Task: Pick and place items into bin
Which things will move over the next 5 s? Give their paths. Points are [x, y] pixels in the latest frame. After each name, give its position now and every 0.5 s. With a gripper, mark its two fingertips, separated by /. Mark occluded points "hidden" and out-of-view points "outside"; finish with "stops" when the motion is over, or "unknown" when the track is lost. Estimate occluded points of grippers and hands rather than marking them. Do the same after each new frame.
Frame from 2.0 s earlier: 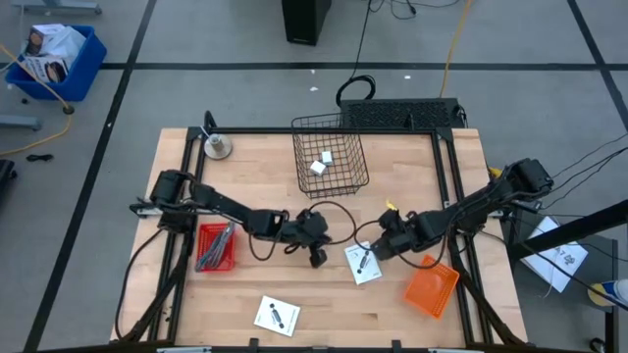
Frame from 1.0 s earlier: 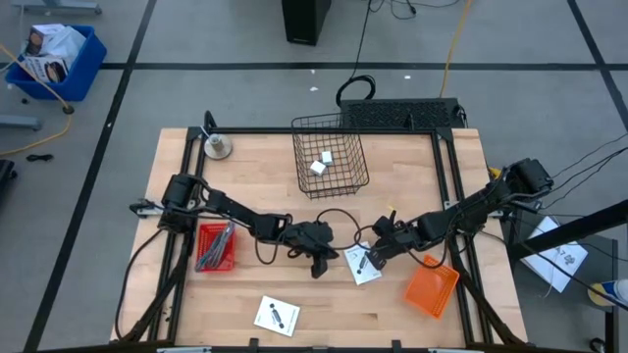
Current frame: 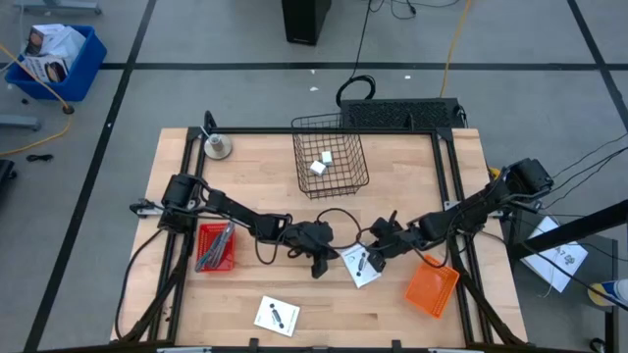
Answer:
flat white product box: [361, 266] [360, 267] [358, 269] [357, 273] [357, 276] [361, 274] [361, 274] [361, 274] [346, 277] [337, 253] [339, 252]
robot's left gripper: [339, 257]/[339, 258] [338, 261]/[339, 262] [339, 257]/[339, 258] [339, 257]/[339, 257] [339, 256]/[339, 258] [339, 256]/[340, 258] [340, 264]/[340, 264] [342, 270]/[342, 270] [336, 271]/[336, 271] [329, 273]/[329, 273] [333, 259]/[333, 260]
robot's right gripper: [366, 250]/[366, 250] [363, 253]/[368, 248] [363, 262]/[368, 256] [369, 260]/[370, 260] [364, 260]/[364, 260] [363, 252]/[363, 252] [366, 263]/[366, 263] [366, 275]/[366, 275] [356, 274]/[356, 274] [340, 258]/[340, 258] [344, 246]/[344, 246]

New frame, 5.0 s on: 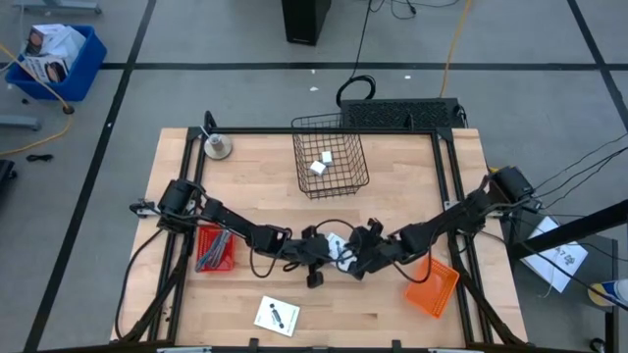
flat white product box: [339, 252] [341, 251] [338, 259] [332, 258] [328, 259] stops
robot's left gripper: [333, 259]/[333, 260] [330, 253]/[330, 254] [327, 256]/[327, 256] [328, 251]/[328, 252] [329, 250]/[329, 250] [314, 238]/[315, 239] [319, 249]/[319, 249] stops
robot's right gripper: [344, 246]/[344, 246] [355, 241]/[355, 241] [344, 254]/[344, 254] [326, 258]/[326, 258] [336, 266]/[336, 266] [341, 270]/[341, 270] [330, 273]/[330, 273] [329, 268]/[329, 268] [324, 267]/[324, 267] [321, 261]/[321, 261] [317, 257]/[317, 257]

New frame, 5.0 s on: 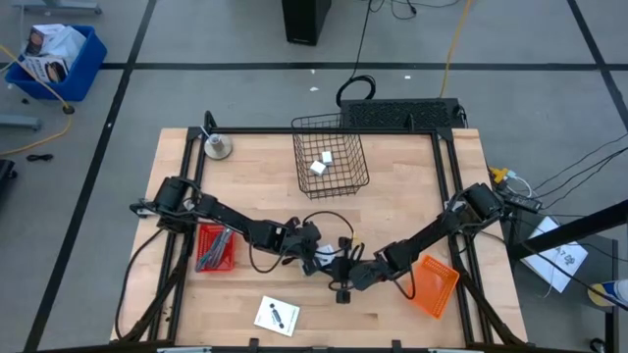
flat white product box: [325, 260] [322, 265] [318, 272] [318, 274] [315, 274] [311, 274] [317, 270] [329, 263] stops
robot's left gripper: [317, 253]/[317, 253] [319, 256]/[319, 256] [317, 255]/[317, 255] [313, 255]/[313, 256] [300, 274]/[300, 274] [305, 276]/[305, 277] [309, 271]/[309, 271] [323, 263]/[323, 263] [309, 240]/[309, 240] [317, 252]/[317, 252] [317, 255]/[317, 255]
robot's right gripper: [317, 257]/[317, 257] [315, 250]/[315, 250] [318, 252]/[318, 252] [338, 270]/[338, 270] [340, 269]/[340, 269] [332, 270]/[332, 270] [323, 267]/[323, 267] [326, 274]/[326, 274] [339, 276]/[339, 276] [339, 262]/[339, 262] [334, 257]/[334, 257]

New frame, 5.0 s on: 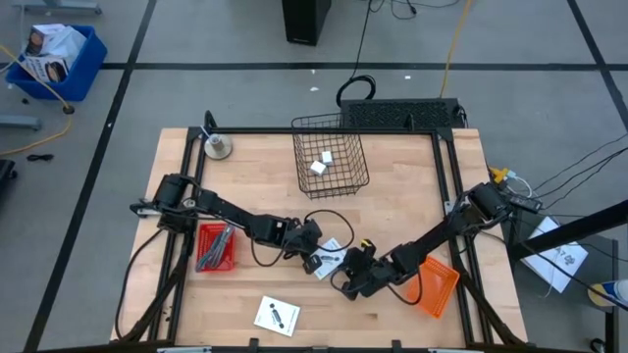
flat white product box: [328, 259] [327, 258] [326, 260] [327, 266] [328, 269] stops
robot's left gripper: [317, 255]/[317, 255] [317, 255]/[317, 256] [322, 268]/[322, 269] [323, 266]/[324, 267] [324, 265]/[324, 267] [324, 265]/[324, 266] [324, 264]/[325, 265] [325, 264]/[325, 265] [315, 265]/[315, 266] [304, 254]/[305, 256] [304, 257]/[304, 259]
robot's right gripper: [334, 257]/[334, 257] [334, 255]/[334, 255] [325, 243]/[325, 243] [326, 246]/[326, 246] [326, 248]/[326, 248] [325, 250]/[325, 250] [324, 251]/[324, 251] [324, 248]/[324, 248] [320, 265]/[321, 260] [326, 260]/[328, 250] [322, 259]/[323, 248]

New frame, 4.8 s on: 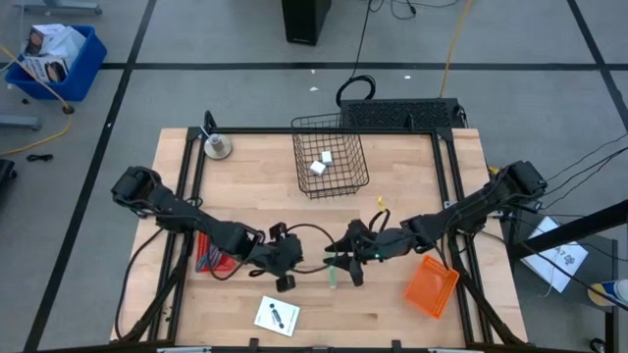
flat white product box: [333, 270] [333, 270] [333, 270] [334, 270] [334, 270] [334, 270] [341, 271] [342, 271] stops
robot's left gripper: [303, 258]/[304, 260] [304, 257]/[304, 259] [303, 257]/[303, 259] [299, 257]/[300, 258] [300, 256]/[300, 258] [300, 255]/[300, 256] [300, 255]/[301, 256] [310, 261]/[311, 262] [328, 262]/[328, 263] [333, 273]/[333, 273] [330, 274]/[330, 275]
robot's right gripper: [323, 260]/[324, 250] [324, 257]/[326, 245] [327, 252]/[332, 242] [329, 262]/[334, 252] [328, 259]/[333, 250] [324, 258]/[333, 246] [326, 257]/[333, 246] [352, 264]/[352, 264] [358, 283]/[358, 283] [357, 277]/[357, 277] [351, 262]/[351, 262]

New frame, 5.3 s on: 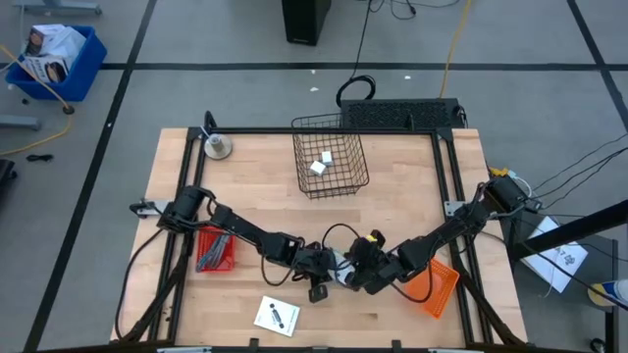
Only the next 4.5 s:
flat white product box: [343, 269] [343, 290] [366, 331] [366, 331] [351, 306] [338, 281] [340, 263] [351, 258] [353, 258] [351, 252]
robot's left gripper: [332, 277]/[332, 277] [334, 275]/[334, 275] [335, 274]/[335, 274] [335, 275]/[335, 275] [335, 276]/[335, 276] [323, 260]/[323, 261] [321, 262]/[321, 262] [334, 257]/[334, 257] stops
robot's right gripper: [343, 259]/[343, 259] [337, 282]/[337, 282] [344, 280]/[344, 280] [366, 329]/[366, 329] [355, 302]/[355, 302] [350, 267]/[350, 267] [348, 253]/[348, 253] [359, 259]/[359, 259] [369, 261]/[369, 261] [360, 248]/[360, 248]

